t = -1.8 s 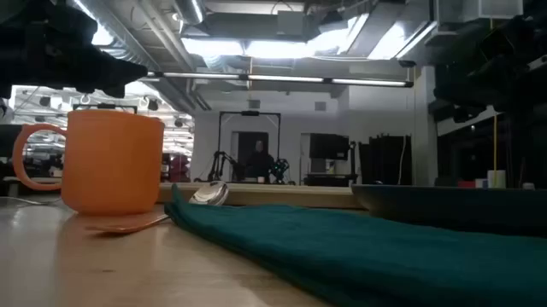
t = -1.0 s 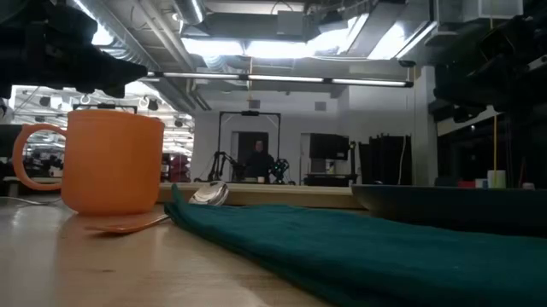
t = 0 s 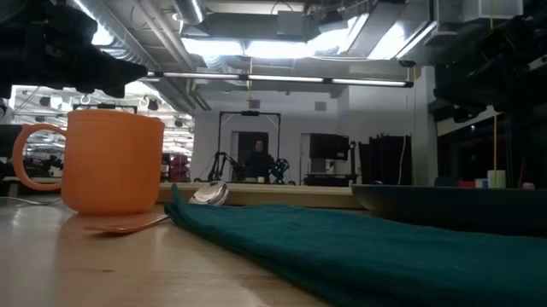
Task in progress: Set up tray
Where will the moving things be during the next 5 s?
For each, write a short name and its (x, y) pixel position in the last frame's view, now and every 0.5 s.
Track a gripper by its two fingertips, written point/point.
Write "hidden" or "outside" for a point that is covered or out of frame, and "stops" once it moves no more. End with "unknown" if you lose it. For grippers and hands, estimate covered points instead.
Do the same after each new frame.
robot's left gripper: (146, 73)/(146, 73) (146, 73)/(146, 73) (146, 73)/(146, 73) (146, 73)/(146, 73) (146, 73)/(146, 73) (146, 73)/(146, 73) (146, 73)/(146, 73) (146, 66)/(146, 66) (148, 74)/(148, 74) (144, 66)/(144, 66) (121, 50)/(121, 50)
robot's right gripper: (436, 88)/(434, 89) (436, 88)/(434, 89) (436, 88)/(434, 89) (436, 88)/(434, 89) (436, 88)/(434, 89) (436, 88)/(434, 89) (436, 87)/(434, 88) (426, 79)/(425, 80) (416, 71)/(416, 71) (405, 89)/(405, 90) (403, 80)/(403, 81)

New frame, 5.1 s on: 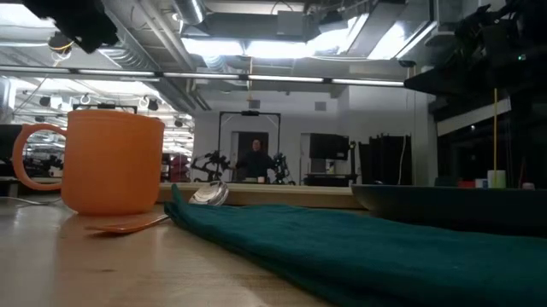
robot's left gripper: (113, 43)/(113, 43) (80, 28)/(80, 28) (39, 37)/(38, 37) (59, 40)/(59, 39) (72, 46)/(70, 43) (72, 74)/(59, 65) (50, 114)/(29, 114) (47, 127)/(29, 130) (61, 134)/(49, 139) (59, 135)/(47, 140) (54, 146)/(40, 153)

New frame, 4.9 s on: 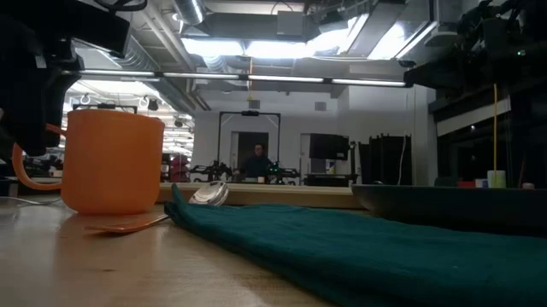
orange mug: (106, 161) (106, 161) (102, 151) (113, 96) (156, 80) (189, 96) (222, 112) (221, 126) (218, 139) (213, 151) (212, 160)
robot's left gripper: (54, 146)/(39, 153) (49, 148)/(43, 151) (44, 138)/(40, 139) (58, 95)/(55, 93) (109, 85)/(108, 83) (161, 100)/(160, 99) (194, 116)/(194, 116) (195, 122)/(194, 122) (187, 144)/(187, 144) (190, 147)/(189, 147) (188, 161)/(187, 161)

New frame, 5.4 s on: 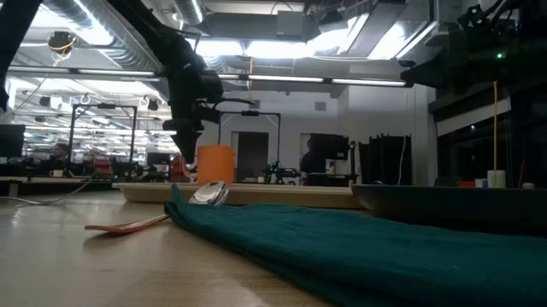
robot's left gripper: (191, 162)/(190, 162) (192, 162)/(191, 162) (192, 162)/(192, 163) (193, 164)/(192, 165) (191, 165)/(190, 166) (191, 165)/(190, 166) (191, 164)/(189, 166) (192, 160)/(190, 162) (196, 136)/(194, 138) (207, 102)/(206, 102) (211, 112)/(211, 112)

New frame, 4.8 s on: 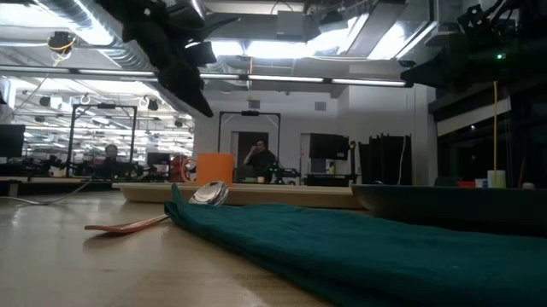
robot's left gripper: (211, 115)/(211, 115) (200, 98)/(200, 98) (192, 89)/(192, 89) (193, 82)/(193, 82) (192, 77)/(192, 77) stops
robot's right gripper: (400, 74)/(400, 74) (399, 76)/(400, 77) (399, 78)/(399, 78) (399, 77)/(399, 77) (398, 71)/(398, 72) (390, 73)/(390, 73) (409, 90)/(408, 90) (460, 92)/(460, 92) (508, 120)/(511, 124) (516, 170)/(530, 177) (517, 205)/(534, 213)

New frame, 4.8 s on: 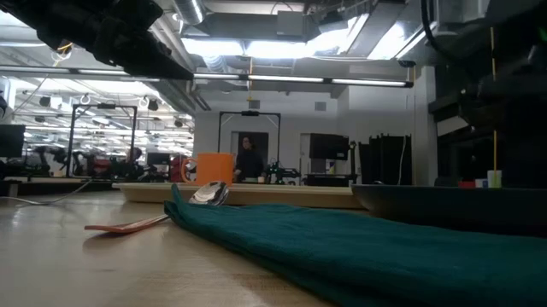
dark green plate: (472, 208) (476, 208) (481, 208) (467, 177) (440, 126) (419, 112) (401, 110) (388, 97) (383, 93) (380, 90) (378, 88)
robot's left gripper: (191, 77)/(191, 77) (191, 78)/(191, 78) (191, 78)/(191, 78) (191, 79)/(191, 79) (194, 73)/(194, 73) (217, 51)/(212, 54) (258, 59)/(255, 69) (294, 64)/(287, 78) (316, 75)/(304, 91) (316, 84)/(308, 95) (311, 92)/(310, 93)
robot's right gripper: (510, 189)/(524, 199) (517, 211)/(532, 218) (518, 208)/(519, 209) (495, 180)/(496, 181) (463, 115)/(463, 116) (444, 109)/(445, 110) (429, 112)/(430, 113) (417, 111)/(417, 112) (412, 107)/(413, 108) (411, 106)/(412, 107) (405, 101)/(406, 103)

